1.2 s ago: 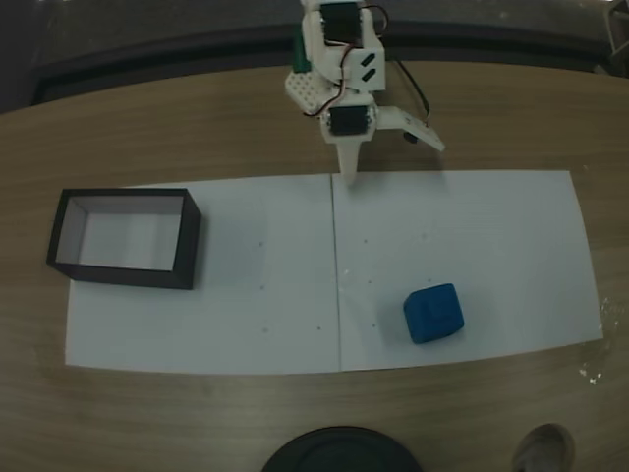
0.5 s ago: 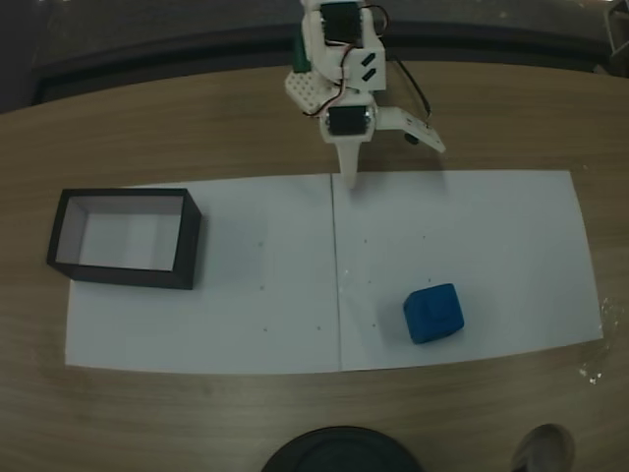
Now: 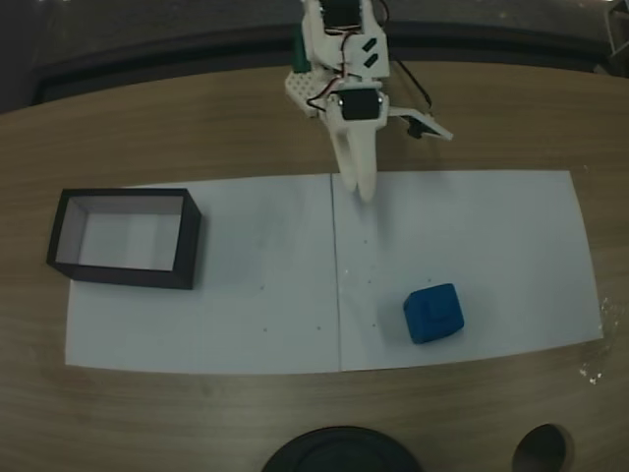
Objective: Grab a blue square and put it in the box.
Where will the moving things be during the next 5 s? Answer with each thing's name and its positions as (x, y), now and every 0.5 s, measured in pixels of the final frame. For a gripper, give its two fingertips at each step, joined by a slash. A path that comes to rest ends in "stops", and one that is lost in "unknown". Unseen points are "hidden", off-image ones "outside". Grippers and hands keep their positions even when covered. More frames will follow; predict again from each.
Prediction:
blue cube: (433, 314) (433, 314) (433, 314) (433, 314) (433, 314) (257, 258) (81, 202) (97, 224) (104, 229) (93, 239) (87, 243)
white robot gripper: (367, 201)/(351, 190) (404, 243)/(386, 217) (441, 286)/(421, 245) (451, 318)/(434, 271) (443, 343)/(431, 297) (251, 280)/(264, 243) (59, 216)/(96, 189) (76, 234)/(106, 207) (79, 241)/(116, 203) (184, 217)/(201, 196) outside

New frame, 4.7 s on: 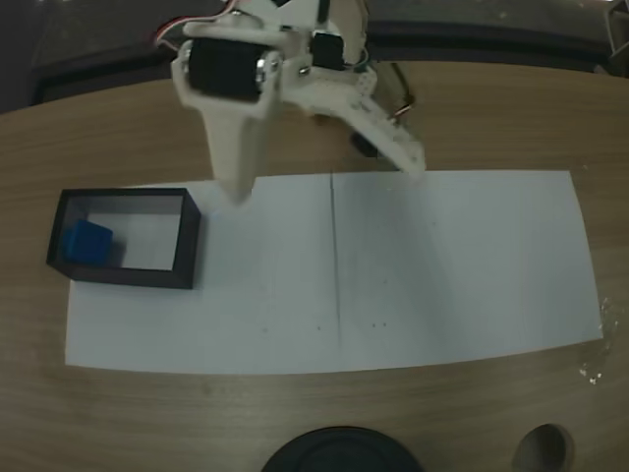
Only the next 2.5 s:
white robot gripper: (237, 204)/(242, 193) outside (347, 87)/(346, 82) (349, 107)/(348, 101) (349, 115)/(348, 109) (347, 156)/(346, 150)

